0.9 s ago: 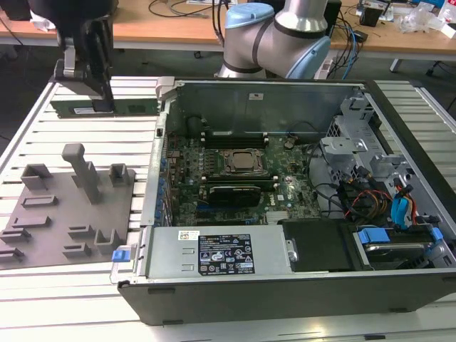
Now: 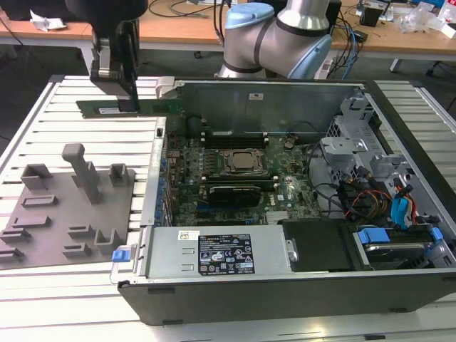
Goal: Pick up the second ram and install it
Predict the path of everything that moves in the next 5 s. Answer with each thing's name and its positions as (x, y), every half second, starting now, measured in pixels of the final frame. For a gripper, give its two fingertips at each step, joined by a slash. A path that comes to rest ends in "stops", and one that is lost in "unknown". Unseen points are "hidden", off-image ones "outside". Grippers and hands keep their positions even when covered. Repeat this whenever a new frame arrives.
green RAM stick: (130, 108) (145, 108) (160, 108) (176, 108) (191, 108) (206, 108) (218, 108) (229, 108) (240, 108) (252, 109) (266, 109)
gripper: (119, 132)/(119, 134) (135, 131)/(134, 133) (153, 130)/(152, 132) (165, 129)/(165, 131) (179, 128)/(179, 130) (194, 127)/(194, 129) (206, 126)/(206, 128) (216, 125)/(217, 127) (230, 124)/(230, 126) (241, 123)/(241, 125) (256, 122)/(257, 124)

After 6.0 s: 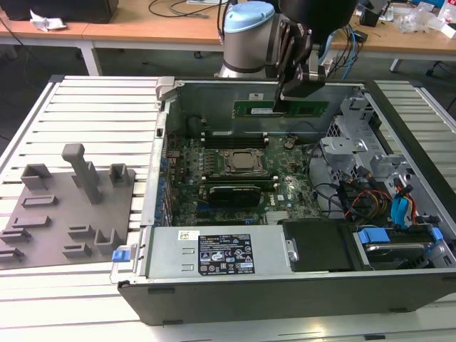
green RAM stick: (280, 109) (282, 108) (282, 108) (281, 108) (279, 112) (278, 116) (277, 120) (276, 124) stops
gripper: (270, 121)/(271, 123) (270, 119)/(271, 121) (270, 119)/(271, 121) (269, 119)/(270, 121) (268, 124)/(268, 126) (267, 130)/(267, 132) (267, 133)/(267, 135) (266, 136)/(267, 138) stops

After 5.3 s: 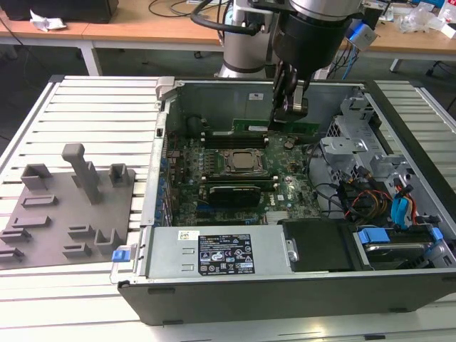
green RAM stick: (275, 128) (274, 131) (273, 135) (273, 138) (272, 142) (272, 145) (271, 149) (270, 151) (269, 153) (268, 151) (267, 149)
gripper: (266, 139)/(266, 141) (265, 143)/(266, 145) (265, 146)/(265, 148) (265, 150)/(265, 151) (264, 153)/(264, 155) (264, 156)/(264, 158) (263, 160)/(263, 162) (263, 162)/(263, 164) (263, 165)/(263, 166) (261, 162)/(261, 164) (260, 159)/(260, 161)

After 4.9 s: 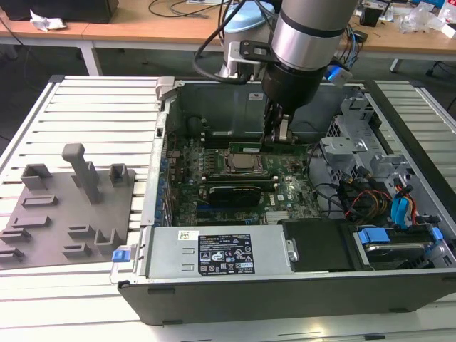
green RAM stick: (267, 149) (267, 150) (267, 152) (266, 153) (264, 155) (255, 157) (249, 160) (247, 163) (245, 167) (243, 170) (241, 173)
gripper: (260, 159)/(260, 161) (260, 161)/(260, 162) (260, 162)/(260, 163) (259, 163)/(260, 164) (256, 166)/(256, 168) (248, 169)/(248, 170) (241, 172)/(241, 173) (238, 175)/(238, 177) (237, 176)/(237, 178) (236, 180)/(236, 181) (236, 182)/(236, 184)

